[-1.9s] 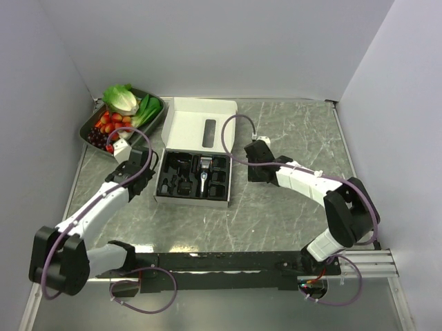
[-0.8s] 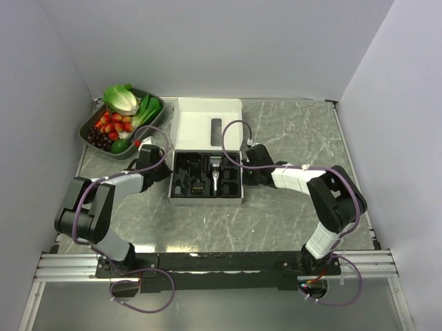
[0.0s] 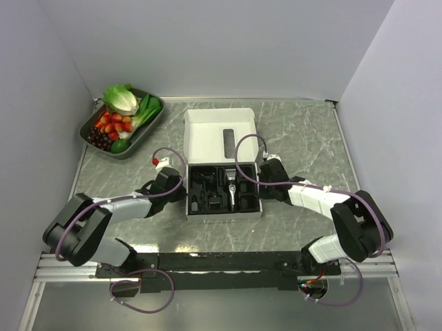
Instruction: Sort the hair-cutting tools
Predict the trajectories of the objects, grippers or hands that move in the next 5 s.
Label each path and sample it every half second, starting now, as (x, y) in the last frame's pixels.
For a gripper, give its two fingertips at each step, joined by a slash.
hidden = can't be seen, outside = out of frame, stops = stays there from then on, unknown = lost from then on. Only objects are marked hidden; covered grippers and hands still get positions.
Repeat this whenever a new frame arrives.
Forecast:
white hair clipper kit box: (223, 164) (223, 164) (223, 164) (223, 164) (223, 163) (221, 161) (221, 167) (222, 177) (222, 181) stops
robot's left gripper: (186, 191)/(186, 191) (157, 167)/(165, 161) (160, 156)/(161, 154) (177, 148)/(177, 148) (193, 139)/(193, 139) (192, 141)/(192, 141) (191, 139)/(191, 139) (193, 145)/(193, 145) (180, 154)/(180, 154) (179, 169)/(179, 169) (182, 174)/(182, 174)
robot's right gripper: (261, 193)/(261, 193) (271, 157)/(277, 158) (280, 146)/(280, 146) (260, 142)/(260, 142) (246, 140)/(246, 140) (245, 141)/(245, 141) (246, 142)/(246, 142) (247, 146)/(247, 146) (258, 151)/(258, 151) (260, 158)/(260, 158) (256, 162)/(256, 162)

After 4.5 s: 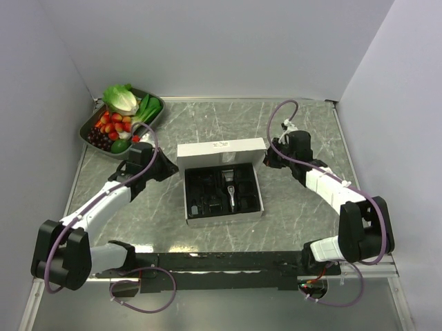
white hair clipper kit box: (222, 181) (222, 181) (224, 192) (223, 195) (223, 197) (223, 198) (223, 198) (223, 198) (221, 195) (220, 187) (222, 174)
robot's left gripper: (179, 169)/(179, 169) (181, 174)/(181, 174) (182, 182)/(182, 182) (175, 185)/(175, 185) (193, 199)/(193, 199) (197, 204)/(197, 204) (182, 191)/(182, 191) (179, 207)/(179, 207) (182, 200)/(182, 200) (183, 187)/(183, 187) (187, 166)/(187, 166)
robot's right gripper: (260, 158)/(260, 158) (256, 162)/(256, 162) (257, 170)/(257, 170) (266, 168)/(266, 168) (256, 192)/(256, 192) (253, 196)/(253, 196) (266, 191)/(266, 191) (268, 197)/(268, 197) (261, 195)/(261, 195) (257, 187)/(257, 187) (257, 174)/(257, 174)

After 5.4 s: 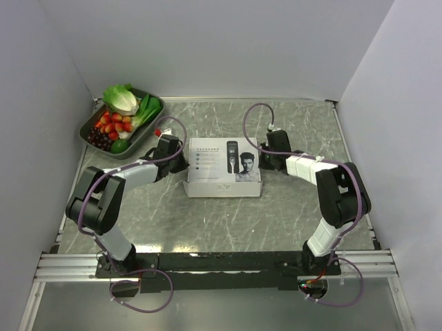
white hair clipper kit box: (224, 168) (224, 168) (224, 168) (224, 168) (224, 168) (224, 168) (224, 169) (224, 170) (224, 172) (225, 175) (225, 177)
robot's left gripper: (189, 165)/(189, 165) (186, 169)/(186, 169) (176, 184)/(178, 183) (174, 184)/(178, 182) (177, 179)/(181, 177) (180, 178)/(184, 176) (182, 181)/(186, 179) (184, 184)/(187, 182) (183, 186)/(187, 185) (184, 191)/(188, 190) (185, 192)/(188, 191)
robot's right gripper: (258, 164)/(258, 164) (263, 160)/(263, 160) (269, 170)/(273, 171) (268, 174)/(272, 175) (266, 173)/(270, 174) (265, 175)/(268, 175) (264, 178)/(267, 178) (262, 181)/(265, 182) (260, 186)/(263, 186) (261, 191)/(263, 191) (260, 193)/(263, 193)

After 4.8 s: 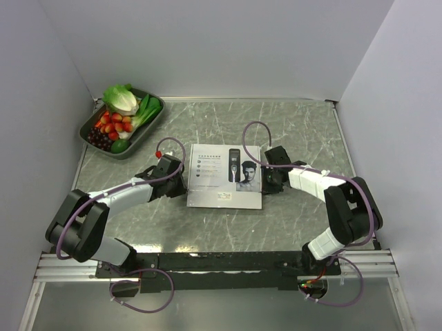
white hair clipper kit box: (225, 177) (225, 177) (225, 177) (225, 177) (227, 179) (228, 180) (230, 181) (233, 181) stops
robot's left gripper: (185, 192)/(188, 191) (185, 192)/(188, 191) (185, 193)/(188, 192) (185, 194)/(188, 193) (188, 193)/(190, 192) (188, 193)/(191, 192) (188, 194)/(191, 193) (193, 195)/(195, 194) stops
robot's right gripper: (260, 193)/(263, 193) (261, 194)/(264, 194) (261, 195)/(264, 196) (258, 194)/(262, 196) (265, 198)/(269, 199) (269, 197)/(273, 198) (267, 203)/(272, 203) (272, 198)/(278, 198) (280, 196)/(284, 197) (275, 191)/(279, 193) (273, 196)/(277, 198)

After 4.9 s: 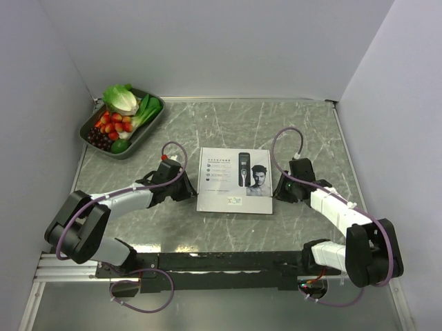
robot's left gripper: (194, 195)/(197, 194) (194, 195)/(197, 194) (195, 196)/(197, 195) (199, 198)/(201, 197) (201, 204)/(203, 203) (198, 206)/(199, 206) (194, 205)/(195, 204) (192, 204)/(193, 204) (195, 201)/(196, 200) stops

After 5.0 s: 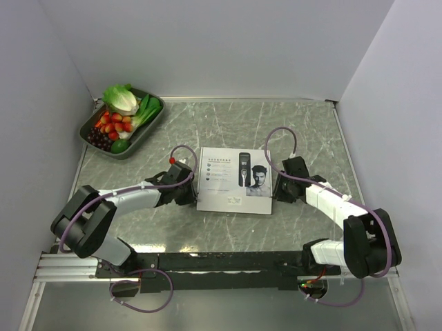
robot's right gripper: (272, 197)/(277, 198) (270, 200)/(275, 201) (267, 203)/(273, 204) (266, 207)/(270, 209) (268, 208)/(272, 209) (274, 203)/(279, 204) (275, 198)/(280, 200) (270, 207)/(276, 208) (270, 206)/(274, 208) (279, 194)/(284, 195) (280, 188)/(285, 189)

